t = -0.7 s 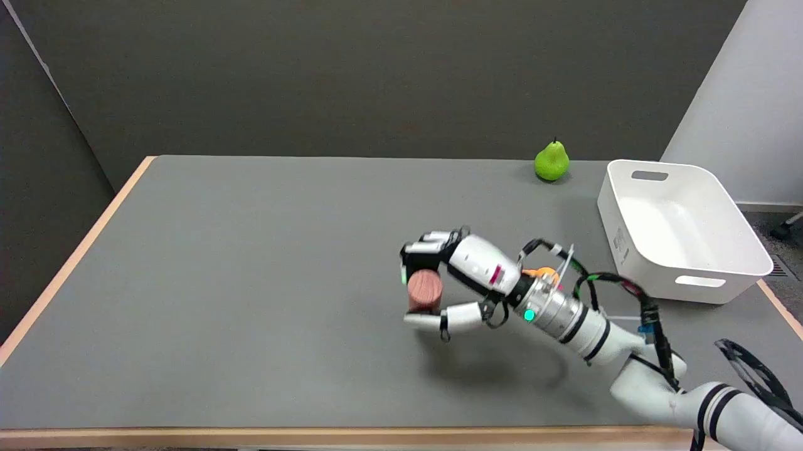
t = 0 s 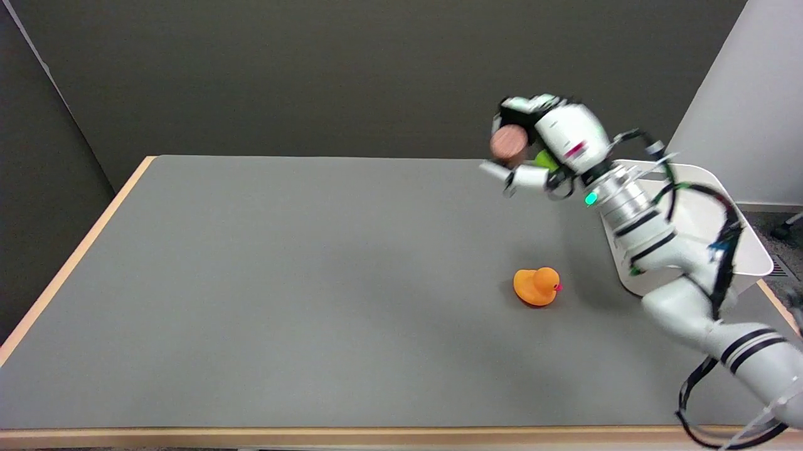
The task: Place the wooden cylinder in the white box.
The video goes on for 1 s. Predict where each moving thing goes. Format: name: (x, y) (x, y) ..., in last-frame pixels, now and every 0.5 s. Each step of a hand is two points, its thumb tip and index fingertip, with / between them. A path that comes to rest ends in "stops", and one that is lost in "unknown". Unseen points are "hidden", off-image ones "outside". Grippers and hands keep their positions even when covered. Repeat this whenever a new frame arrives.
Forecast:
wooden cylinder: (509, 148) (602, 140) (679, 172)
white robot hand: (483, 165)/(496, 129) (574, 151)/(592, 120) (651, 174)/(670, 149)

